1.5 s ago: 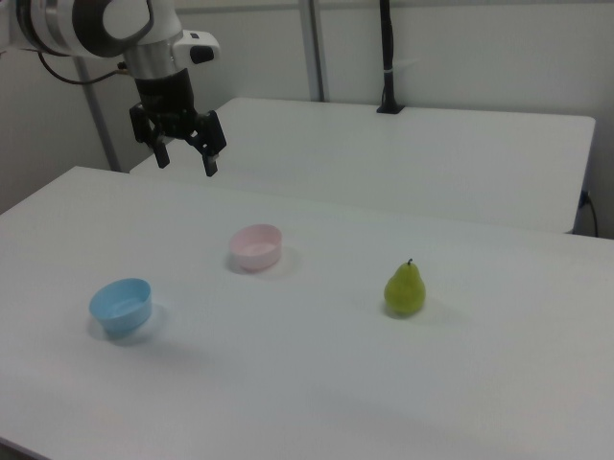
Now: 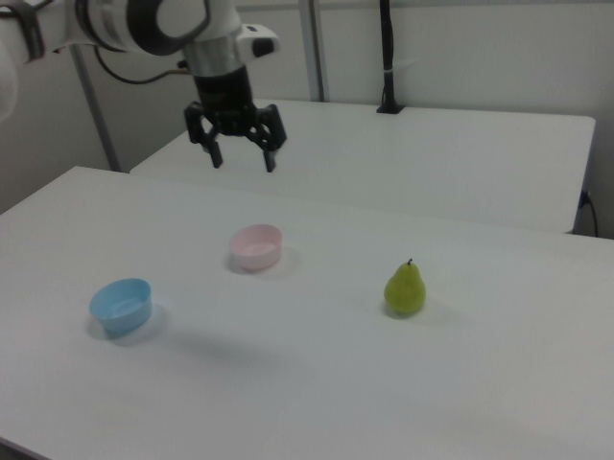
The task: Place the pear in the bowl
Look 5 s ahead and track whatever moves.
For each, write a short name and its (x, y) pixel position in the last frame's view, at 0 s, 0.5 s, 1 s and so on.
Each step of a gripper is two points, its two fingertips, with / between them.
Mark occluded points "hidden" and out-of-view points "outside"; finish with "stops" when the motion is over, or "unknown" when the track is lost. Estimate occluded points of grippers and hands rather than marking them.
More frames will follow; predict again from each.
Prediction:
green pear: (405, 290) (405, 290) (405, 290) (404, 290) (404, 285) (404, 277) (373, 251) (316, 212) (270, 187) (255, 201) (251, 215)
gripper: (270, 169)/(222, 166) (348, 201)/(298, 200) (405, 241)/(358, 241) (422, 278)/(378, 277) (418, 283)/(390, 282) (419, 281)/(391, 280) (395, 245)/(366, 244) (327, 195)/(299, 195) (272, 178)/(246, 177) (256, 193)/(231, 192) (263, 215)/(240, 214)

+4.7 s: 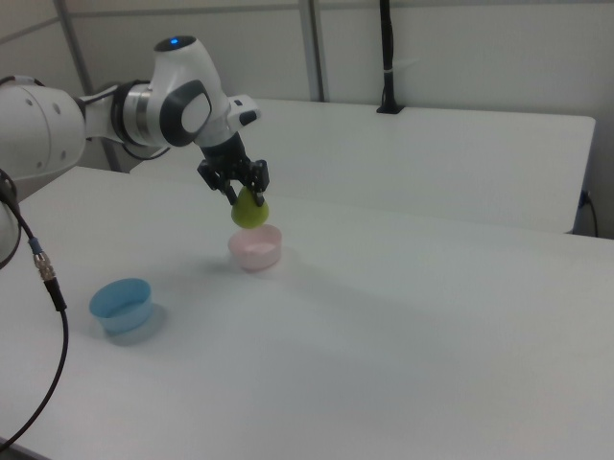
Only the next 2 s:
green pear: (249, 207) (252, 220) (255, 233) (256, 241) (256, 241)
gripper: (260, 204)/(237, 204) (262, 221)/(239, 220) (265, 234)/(242, 234) (272, 222)/(236, 222) (256, 172)/(217, 169)

